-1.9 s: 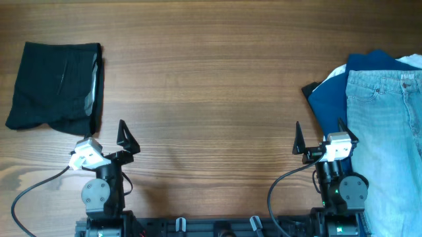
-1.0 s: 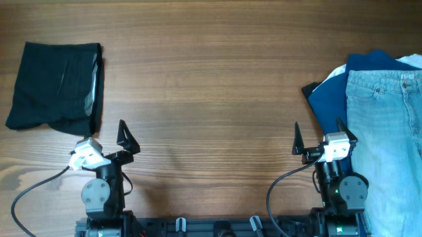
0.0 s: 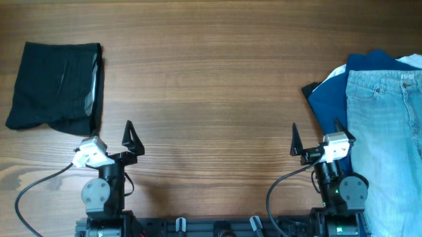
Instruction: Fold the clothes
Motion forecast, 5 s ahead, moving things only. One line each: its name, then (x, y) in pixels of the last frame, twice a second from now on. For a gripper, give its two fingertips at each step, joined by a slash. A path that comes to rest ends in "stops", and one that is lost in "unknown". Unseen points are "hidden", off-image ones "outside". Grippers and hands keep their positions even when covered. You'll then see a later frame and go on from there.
light blue denim shorts: (393, 155) (393, 155) (393, 155) (393, 155) (393, 155) (393, 155) (393, 155) (368, 117) (305, 115) (270, 125) (270, 125)
robot's left gripper: (98, 130)/(129, 122) (84, 117)/(119, 109) (96, 90)/(129, 75) (101, 85)/(133, 71) (103, 85)/(135, 72) (103, 85)/(135, 72) (104, 88)/(136, 75) (104, 87)/(135, 74) (82, 77)/(118, 64) (141, 70)/(172, 66) (190, 70)/(214, 72)
robot's right gripper: (292, 126)/(331, 120) (295, 122)/(333, 115) (280, 91)/(309, 91) (340, 71)/(366, 88) (349, 87)/(363, 97) (367, 88)/(367, 89) (360, 87)/(371, 95) (393, 53)/(393, 53) (176, 104)/(201, 84) (271, 62)/(305, 64) (265, 76)/(297, 82)

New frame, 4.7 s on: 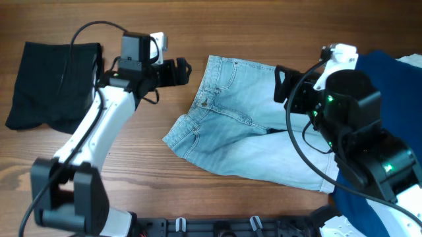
light blue denim shorts: (270, 125) (270, 125) (270, 125) (237, 112) (195, 96) (192, 94) (206, 95) (206, 95) (206, 95) (206, 95) (206, 103)
robot's left gripper: (165, 69)/(191, 67) (201, 74)/(222, 77) (207, 80)/(208, 81) (120, 77)/(120, 77) (101, 71)/(114, 64) (99, 86)/(117, 76) (100, 109)/(121, 99) (109, 135)/(131, 121) (124, 163)/(144, 144) (150, 174)/(156, 164) (152, 174)/(152, 174)
robot's right gripper: (275, 72)/(308, 77) (261, 78)/(292, 84) (262, 81)/(293, 87) (264, 81)/(296, 87) (259, 113)/(279, 117) (283, 127)/(284, 127) (296, 112)/(324, 121) (303, 125)/(316, 136) (308, 121)/(309, 122) (310, 119)/(310, 119) (310, 127)/(311, 127)

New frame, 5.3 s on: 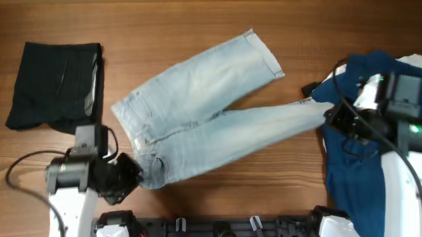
light blue denim shorts: (204, 112) (210, 100) (201, 95) (193, 94) (204, 101) (216, 101) (214, 104) (215, 104) (187, 101) (202, 97) (220, 94)
robot's left gripper: (141, 180)/(141, 180) (128, 136)/(128, 135) (116, 114)/(118, 111) (100, 129)/(113, 114) (109, 131)/(126, 117) (129, 133)/(146, 123) (120, 127)/(147, 114) (141, 120)/(152, 114) (120, 109)/(121, 109) (166, 67)/(167, 67) (208, 79)/(209, 78)
robot's right gripper: (327, 116)/(328, 117) (306, 57)/(307, 57) (271, 38)/(287, 49) (274, 79)/(292, 86) (287, 94)/(287, 94) (291, 87)/(310, 97) (267, 89)/(276, 91) (262, 105)/(266, 107) (264, 107)/(266, 108) (270, 95)/(273, 96) (270, 103)/(270, 103)

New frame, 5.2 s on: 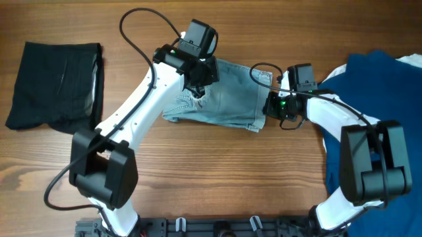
light blue denim shorts: (220, 94) (224, 89) (218, 88) (214, 88) (213, 88) (214, 88) (225, 88) (231, 88) (233, 88) (231, 90) (226, 90)
robot's left gripper: (208, 75)/(209, 75) (230, 77)/(232, 76) (196, 76)/(216, 71) (159, 83)/(180, 77) (159, 82)/(180, 76) (159, 83)/(180, 77) (157, 83)/(179, 77) (171, 101)/(192, 98) (185, 105)/(185, 105) (156, 104)/(181, 104) (167, 83)/(190, 78)
robot's right gripper: (264, 108)/(264, 108) (261, 107)/(261, 107) (264, 109)/(270, 111) (246, 98)/(258, 101) (241, 92)/(253, 93) (247, 91)/(247, 91) (264, 91)/(279, 95) (245, 108)/(260, 109) (259, 121)/(260, 121) (274, 109)/(286, 112) (256, 106)/(257, 106)

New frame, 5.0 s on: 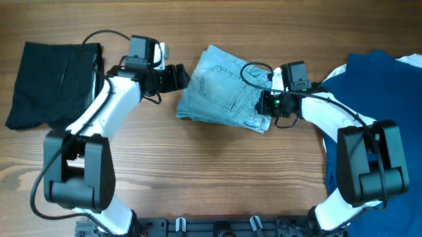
light blue denim shorts: (226, 90) (227, 90) (232, 89) (233, 88) (227, 86) (188, 74) (64, 37) (46, 25) (51, 22) (61, 48) (61, 71)
folded black garment: (57, 88) (57, 88) (57, 88) (57, 88) (57, 88) (57, 88) (57, 88) (57, 88) (57, 88) (58, 92) (59, 99)
robot's left gripper: (167, 84)/(190, 78) (186, 118)/(205, 112) (186, 90)/(190, 86) (198, 115)/(216, 101) (230, 104)/(235, 99) (184, 74)/(185, 73) (60, 40)/(61, 38) (43, 15)/(44, 13) (55, 16)/(55, 14) (62, 64)/(62, 61) (48, 61)/(48, 58)

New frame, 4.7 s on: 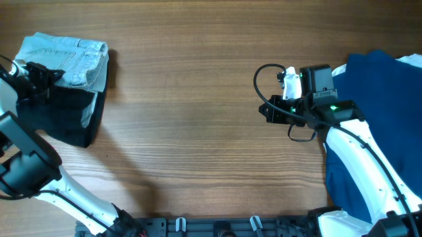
light blue denim shorts: (63, 61) (59, 78) (57, 91) (58, 93) (61, 93) (68, 92) (78, 88) (87, 85) stops
folded black garment: (59, 95) (59, 101) (59, 103) (59, 103) (62, 102) (69, 100) (78, 97) (88, 93) stops
robot's left gripper: (65, 76)/(65, 73) (48, 71)/(48, 68) (42, 118)/(48, 99) (40, 93)/(40, 93) (70, 119)/(70, 118) (76, 87)/(76, 86) (109, 83)/(109, 83) (97, 90)/(106, 84) (78, 104)/(122, 97) stops
robot's right gripper: (259, 109)/(260, 109) (259, 109)/(260, 109) (259, 109)/(260, 109) (259, 107)/(261, 107) (259, 105)/(261, 105) (259, 103)/(261, 103) (259, 104)/(261, 104) (258, 101)/(262, 101) (300, 108)/(346, 94) (297, 128)/(341, 117) (286, 117)/(325, 106)

